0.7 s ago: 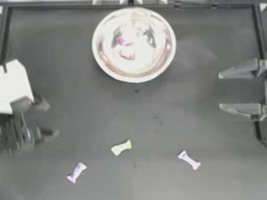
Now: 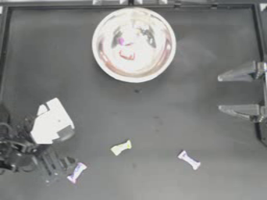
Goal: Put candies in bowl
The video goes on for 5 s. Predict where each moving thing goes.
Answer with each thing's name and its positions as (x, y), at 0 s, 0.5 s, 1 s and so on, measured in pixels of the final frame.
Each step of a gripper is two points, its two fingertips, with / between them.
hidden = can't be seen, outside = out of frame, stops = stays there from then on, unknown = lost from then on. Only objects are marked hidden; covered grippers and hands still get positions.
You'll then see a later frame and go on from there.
purple and white wrapped candy: (77, 173) (77, 173) (77, 173) (77, 173) (79, 167) (85, 145) (92, 122) (101, 99) (114, 75) (127, 50) (137, 47)
left gripper: (68, 139)/(76, 161) (70, 148)/(80, 168) (72, 156)/(84, 174) (74, 163)/(87, 179) (76, 163)/(84, 170) (83, 141)/(88, 148) (90, 119)/(93, 126) (100, 96)/(101, 103) (113, 72)/(113, 78) (126, 47)/(126, 54) (137, 30)/(135, 43)
right gripper: (219, 78)/(219, 108) (218, 80)/(219, 110) (217, 82)/(219, 111) (216, 84)/(218, 113) (215, 86)/(217, 116) (214, 87)/(216, 116) (214, 87)/(216, 116) (213, 87)/(215, 116) (211, 87)/(213, 116) (210, 88)/(211, 116) (209, 88)/(210, 116)

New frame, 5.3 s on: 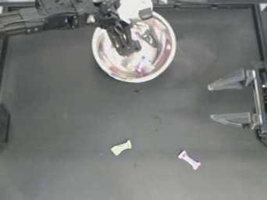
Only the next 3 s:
left gripper: (141, 26)/(139, 48) (119, 22)/(125, 47) (88, 72)/(90, 93) (66, 99)/(65, 119) (64, 96)/(64, 117) (63, 95)/(63, 116) (62, 95)/(61, 115)
right gripper: (209, 88)/(210, 116) (209, 88)/(210, 116) (209, 87)/(211, 115) (213, 90)/(213, 117) (216, 105)/(214, 127) (201, 127)/(198, 150) (192, 142)/(185, 163)

